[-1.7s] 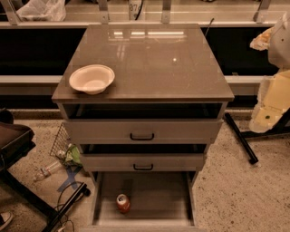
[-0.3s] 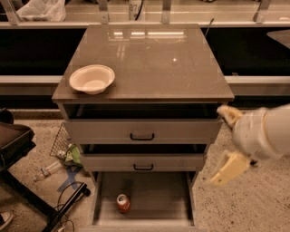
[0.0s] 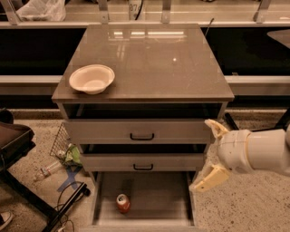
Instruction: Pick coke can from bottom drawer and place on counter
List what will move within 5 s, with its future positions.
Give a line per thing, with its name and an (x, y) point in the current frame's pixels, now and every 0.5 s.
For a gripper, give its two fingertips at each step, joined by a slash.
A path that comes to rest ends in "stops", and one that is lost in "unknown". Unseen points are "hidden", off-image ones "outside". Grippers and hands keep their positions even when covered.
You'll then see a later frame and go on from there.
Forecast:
white gripper with cream fingers: (206, 121)/(190, 189) (199, 121)/(182, 187) (197, 121)/(180, 187) (184, 134)/(166, 194) (169, 147)/(154, 202) (154, 159)/(142, 210) (147, 169)/(136, 217) (145, 176)/(134, 222) (143, 180)/(133, 222) (140, 181)/(130, 220) (135, 181)/(126, 219)

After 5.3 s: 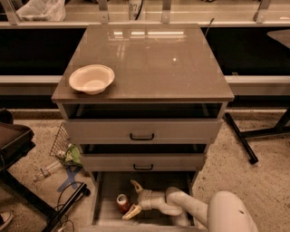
red coke can: (123, 203) (123, 203) (123, 202) (123, 202) (126, 201) (135, 197) (149, 187) (160, 178) (164, 174) (167, 164) (174, 146)
white gripper with cream fingers: (131, 181)/(123, 218) (121, 188)/(116, 211) (121, 191)/(117, 206) (121, 190)/(117, 205) (124, 188)/(119, 203) (134, 183)/(128, 198) (150, 172)/(140, 187) (162, 162)/(152, 176) (166, 159)/(155, 173) (169, 149)/(158, 162) (177, 129)/(165, 143)

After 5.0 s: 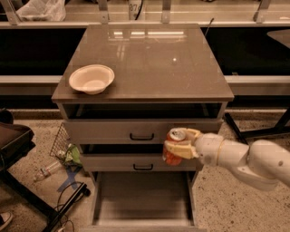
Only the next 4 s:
red coke can: (174, 146) (176, 113) (178, 79) (181, 70) (184, 61) (187, 57) (190, 62) stops
white gripper with cream fingers: (177, 129)/(165, 143) (179, 94)/(165, 110) (181, 59)/(165, 76) (185, 51)/(169, 66) (189, 42)/(173, 56) (192, 39)/(177, 50) (195, 45)/(180, 54) (196, 45)/(178, 56) (198, 43)/(174, 59)

